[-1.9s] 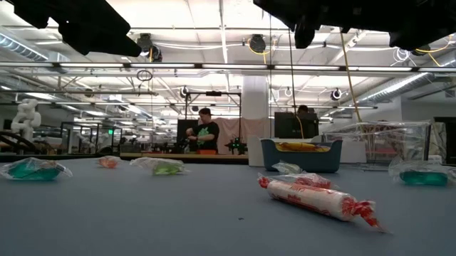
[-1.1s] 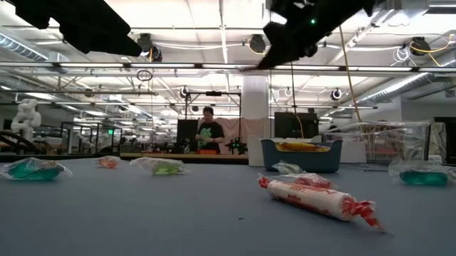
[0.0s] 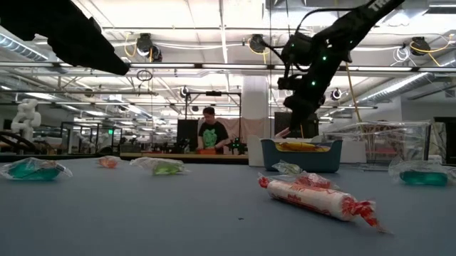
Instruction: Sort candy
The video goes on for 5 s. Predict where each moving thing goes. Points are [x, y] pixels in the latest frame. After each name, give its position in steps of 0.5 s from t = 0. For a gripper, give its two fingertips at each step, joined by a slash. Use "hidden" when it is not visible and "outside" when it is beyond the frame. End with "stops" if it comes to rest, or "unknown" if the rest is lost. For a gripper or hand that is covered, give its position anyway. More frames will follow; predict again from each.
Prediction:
robot's left gripper: [126, 71]/[110, 53] [114, 77]/[92, 55] outside outside outside outside outside outside outside outside outside
robot's right gripper: [290, 130]/[291, 129] [292, 140]/[295, 137] [292, 63]/[294, 70] [312, 41]/[305, 52] [288, 63]/[281, 71] [277, 39]/[271, 50] [275, 34]/[269, 46] [275, 34]/[269, 46] [272, 29]/[267, 43] [260, 13]/[256, 31] [206, 16]/[211, 31]

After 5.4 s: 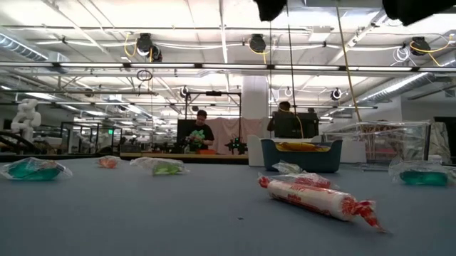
robot's left gripper: outside outside outside outside outside outside outside outside outside outside [188, 2]/outside
robot's right gripper: outside outside outside outside outside outside outside outside outside [228, 15]/[231, 17] [263, 84]/[265, 83]

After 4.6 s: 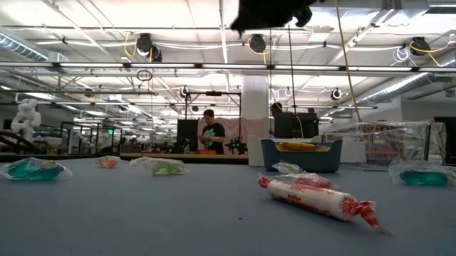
robot's left gripper: outside [189, 4]/outside [190, 4]/outside [189, 5]/outside [190, 0]/outside outside [205, 23]/outside [201, 18]/outside outside outside [148, 48]/[94, 2]
robot's right gripper: [234, 28]/[237, 29] [268, 95]/[270, 95] [279, 137]/[280, 136] [281, 147]/[285, 145] [288, 100]/[294, 100] [310, 40]/[313, 46] outside [362, 33]/[350, 64] [419, 61]/[386, 95] [401, 102]/[379, 123] [351, 175]/[346, 177]

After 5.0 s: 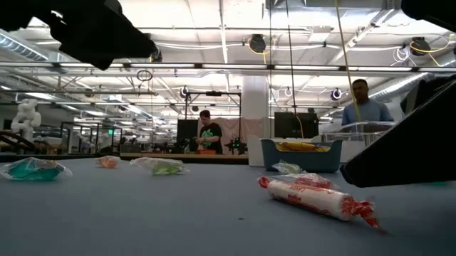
red and white candy roll: [317, 200] [317, 200] [317, 200] [303, 195] [284, 190] [259, 122] hidden hidden hidden hidden hidden
robot's left gripper: [148, 48]/[94, 2] [152, 45]/outside [152, 46]/outside [152, 46]/outside [152, 46]/outside [152, 44]/outside [206, 5]/outside outside outside outside outside
robot's right gripper: [351, 175]/[346, 177] [357, 186]/[346, 178] [305, 158]/[311, 165] [301, 213]/[307, 203] [299, 215]/[301, 211] [296, 184]/[297, 183] outside outside outside outside outside/[303, 2]

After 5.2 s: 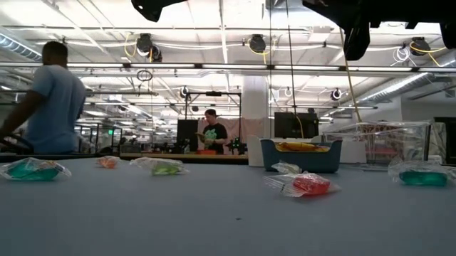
red and white candy roll: hidden hidden hidden hidden [294, 15] [275, 42] [282, 88] [286, 124] hidden hidden hidden
robot's right gripper: outside/[303, 1] outside [303, 1]/outside outside [301, 19]/[302, 21] [273, 45]/[276, 45] [284, 86]/[286, 86] [288, 131]/[289, 131] [288, 133]/[292, 130] [307, 80]/[308, 82] [418, 50]/[400, 59]

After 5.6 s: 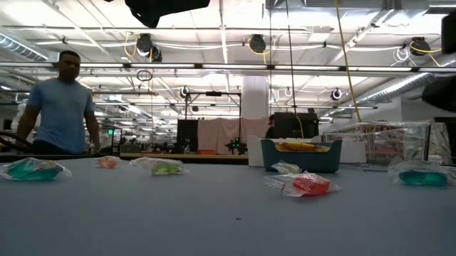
red and white candy roll: hidden hidden hidden [422, 16] hidden [325, 21] [292, 17] [287, 31] [284, 48] [281, 64] [279, 75]
robot's left gripper: outside outside outside outside outside outside [223, 18]/outside [222, 21]/[218, 3] [223, 21]/[218, 4] [229, 36]/[230, 27] [232, 41]/[234, 33]
robot's right gripper: outside outside outside [425, 19]/[416, 24] outside [323, 22]/[321, 23] [287, 16]/[286, 19] [280, 27]/[280, 30] [278, 51]/[278, 51] [277, 60]/[277, 61] [277, 83]/[278, 83]

